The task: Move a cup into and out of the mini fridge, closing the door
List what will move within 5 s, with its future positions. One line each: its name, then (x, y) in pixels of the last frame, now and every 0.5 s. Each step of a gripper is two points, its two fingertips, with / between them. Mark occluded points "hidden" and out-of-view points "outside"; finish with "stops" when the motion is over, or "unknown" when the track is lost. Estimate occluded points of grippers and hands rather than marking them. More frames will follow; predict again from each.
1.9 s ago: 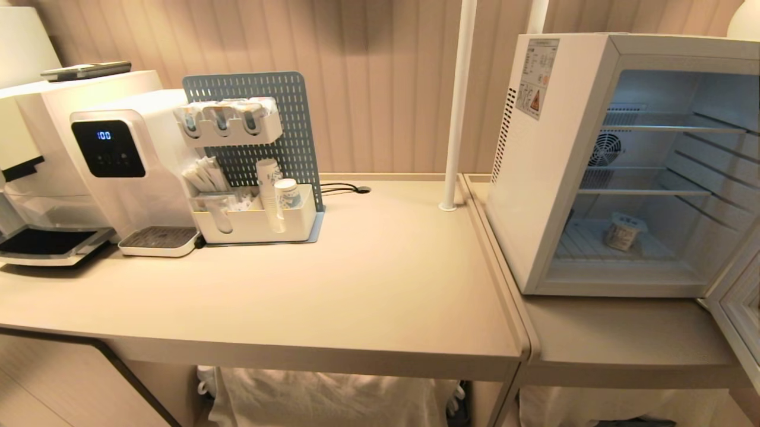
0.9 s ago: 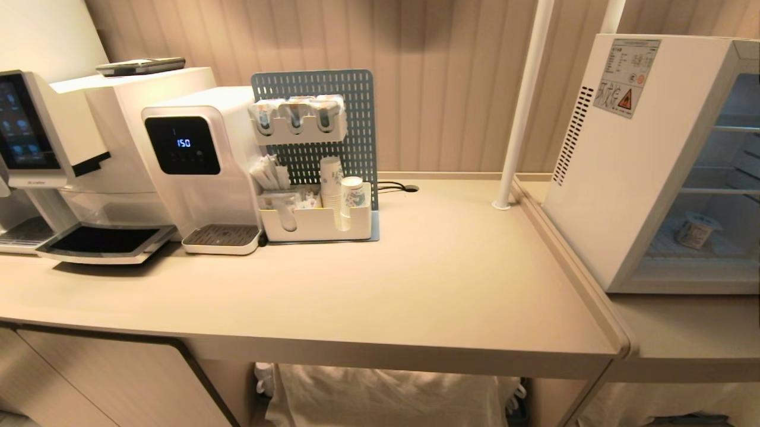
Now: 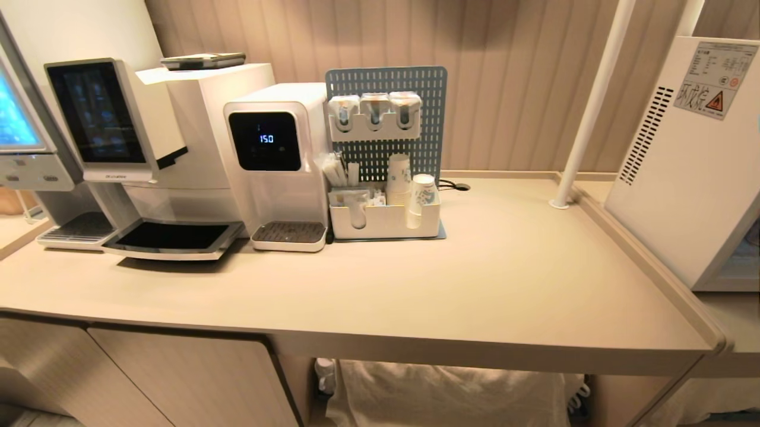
white yogurt cup with yellow-marked lid: hidden hidden (736, 260) (642, 278) (586, 275) (565, 258) (545, 241) (538, 230) stops
robot's right gripper: outside outside outside (597, 307)/(610, 302) (554, 295)/(568, 289) (543, 272)/(559, 269) (530, 258)/(545, 256) (528, 250)/(543, 247) (529, 258)/(543, 255) (528, 265)/(543, 262) (528, 272)/(547, 268)

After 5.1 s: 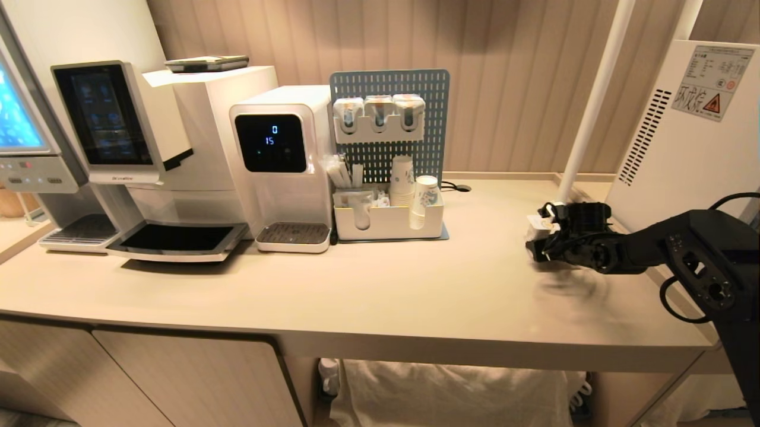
white yogurt cup with yellow-marked lid: (541, 231) (542, 231) (543, 230) (543, 230) (543, 230) (540, 230) (512, 230) (472, 230) (445, 232) stops
white yogurt cup with dark lettering: hidden hidden hidden hidden hidden hidden (726, 230) (701, 229) (673, 231) stops
robot's right gripper: (529, 276)/(549, 272) (547, 290)/(576, 284) (635, 292)/(670, 284) outside outside outside outside outside outside outside (722, 278)/(724, 278)

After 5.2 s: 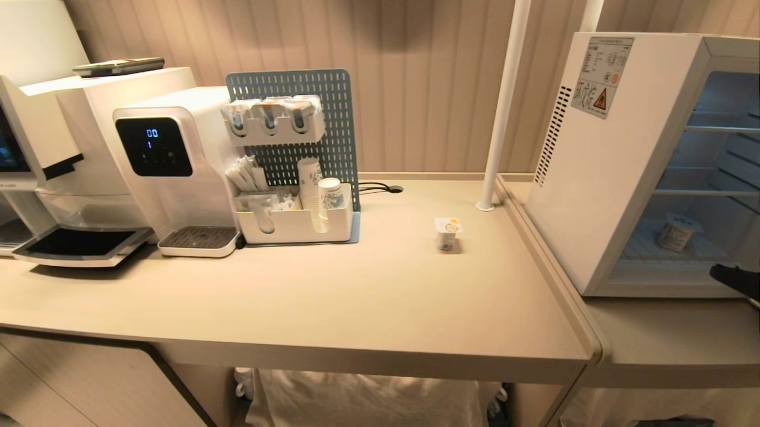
white yogurt cup with yellow-marked lid: (446, 234) (446, 234) (446, 234) (446, 234) (446, 234) (428, 234) (416, 235) stops
white yogurt cup with dark lettering: (677, 232) (677, 232) (677, 232) (677, 232) (677, 232) (658, 234) (645, 235) stops
robot's right gripper: (706, 283)/(707, 283) (707, 288)/(709, 287) (728, 306)/(729, 306) outside outside outside outside outside outside (661, 315)/(662, 315) (643, 285)/(646, 286)

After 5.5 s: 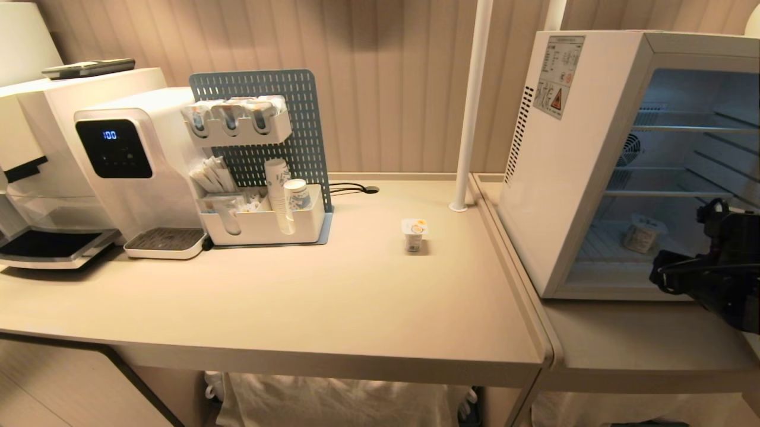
white yogurt cup with dark lettering: (642, 235) (642, 235) (642, 235) (642, 235) (644, 236) (648, 237) (653, 239) (675, 241) (724, 245) hidden hidden
robot's right gripper: (657, 272)/(702, 282) (636, 256)/(695, 268) (625, 243)/(683, 256) (608, 239)/(662, 248) (611, 237)/(665, 245) (624, 242)/(652, 247) (630, 251)/(652, 254) (648, 248)/(671, 252) (682, 256)/(710, 259) (733, 323)/(755, 322) outside

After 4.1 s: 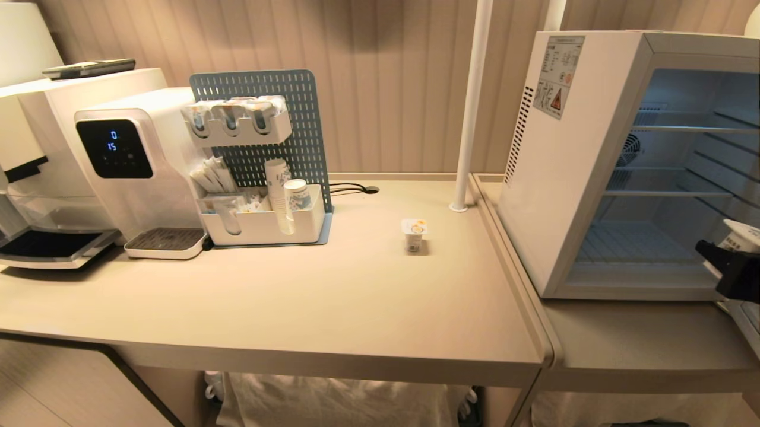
white yogurt cup with yellow-marked lid: (413, 235) (413, 235) (413, 235) (413, 235) (413, 235) (419, 235) (450, 234) (480, 234) (501, 233) stops
robot's right gripper: (696, 257)/(724, 260) (740, 372)/(758, 368) outside outside outside outside outside outside outside outside outside

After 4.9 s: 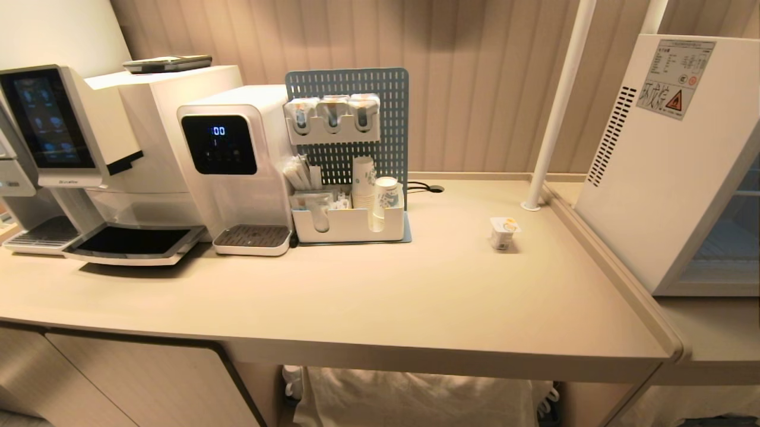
white yogurt cup with dark lettering: hidden (754, 389) (664, 352) (577, 307) (547, 278) (536, 278) stops
robot's right gripper: outside (756, 426)/outside (615, 373)/(633, 365) (553, 316)/(571, 313) (526, 286)/(543, 283) (520, 297)/(537, 293) (516, 291)/(541, 285) (515, 289)/(555, 281) (532, 309)/(583, 300) (584, 328)/(629, 320) (697, 318)/(699, 318)

